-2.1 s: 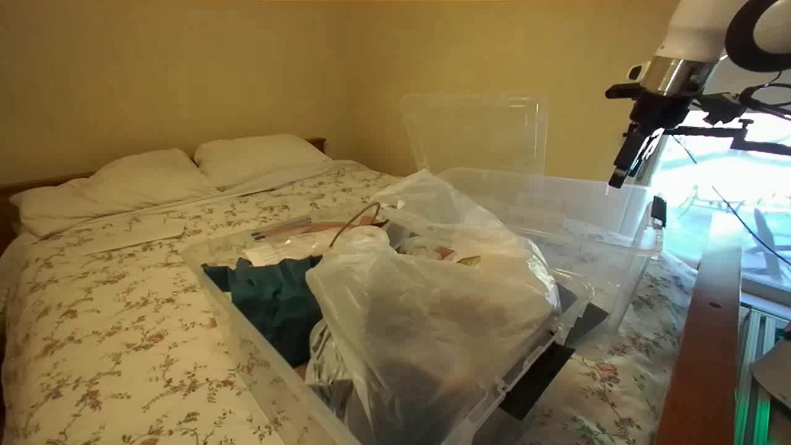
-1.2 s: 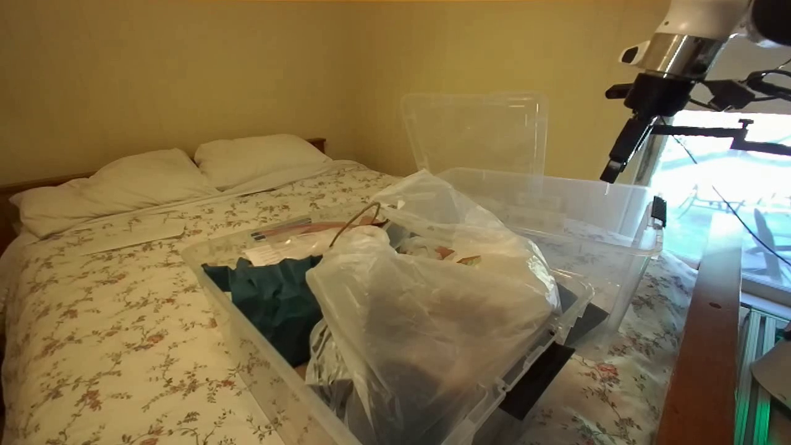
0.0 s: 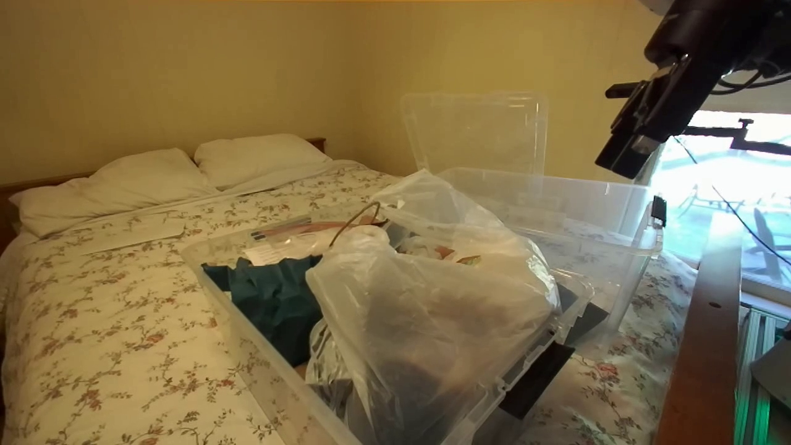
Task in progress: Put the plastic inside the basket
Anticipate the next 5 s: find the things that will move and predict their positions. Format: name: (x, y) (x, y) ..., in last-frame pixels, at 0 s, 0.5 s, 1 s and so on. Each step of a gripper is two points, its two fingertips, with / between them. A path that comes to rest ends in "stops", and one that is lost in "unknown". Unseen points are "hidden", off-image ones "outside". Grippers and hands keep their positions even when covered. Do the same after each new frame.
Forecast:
gripper: (602, 166)/(617, 173) (531, 183)/(548, 194) (430, 170)/(418, 188) (416, 189)/(398, 217) (403, 190)/(377, 218) (408, 206)/(369, 230) (401, 201)/(358, 228) (424, 205)/(386, 244) (406, 208)/(370, 248) (387, 214)/(356, 247) (374, 213)/(359, 226)

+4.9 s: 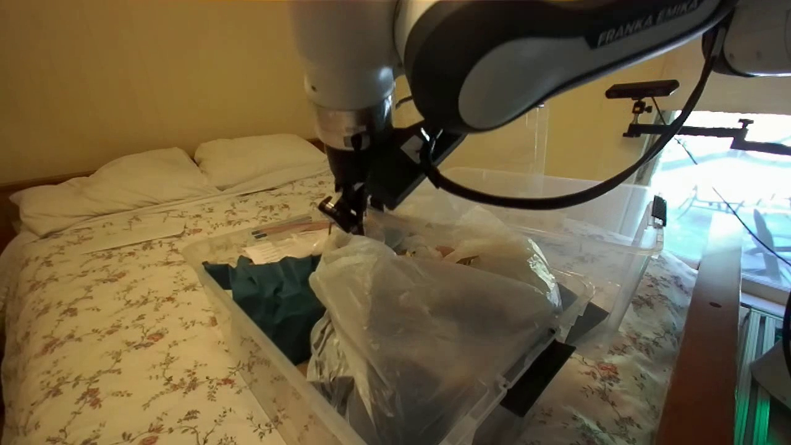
translucent white plastic bag: (428, 315) (428, 313) (428, 311) (428, 311) (426, 314) (425, 316) (425, 314) (428, 294) (423, 284) (395, 223) (371, 176)
gripper: (377, 214)/(358, 232) (372, 226)/(372, 226) (379, 215)/(367, 222) (401, 211)/(361, 228) (401, 245)/(355, 265) (355, 254)/(338, 263) (371, 249)/(371, 250) (373, 144)/(372, 144) (341, 120)/(340, 120) outside outside

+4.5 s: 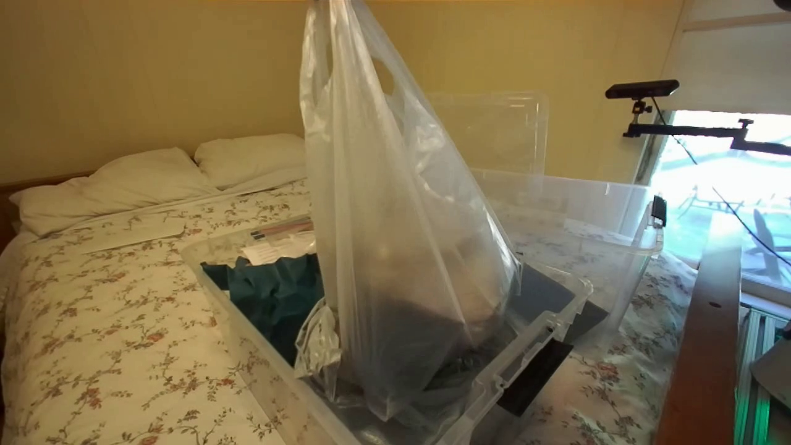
translucent white plastic bag: (397, 226) (372, 179) (348, 132) (383, 90) (410, 106) (419, 90) (457, 115) (452, 155) (466, 179) (469, 194) (471, 210)
gripper: outside outside outside outside outside outside outside (451, 45)/(450, 44) (464, 71)/(464, 71) (471, 114)/(471, 114) (487, 149)/(487, 149)

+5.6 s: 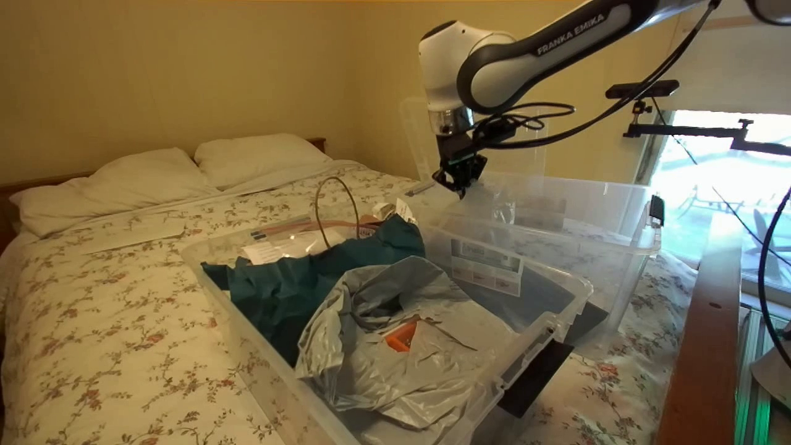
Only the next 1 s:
gripper: (465, 199)/(465, 199) (451, 210)/(443, 213) (466, 118)/(440, 129)

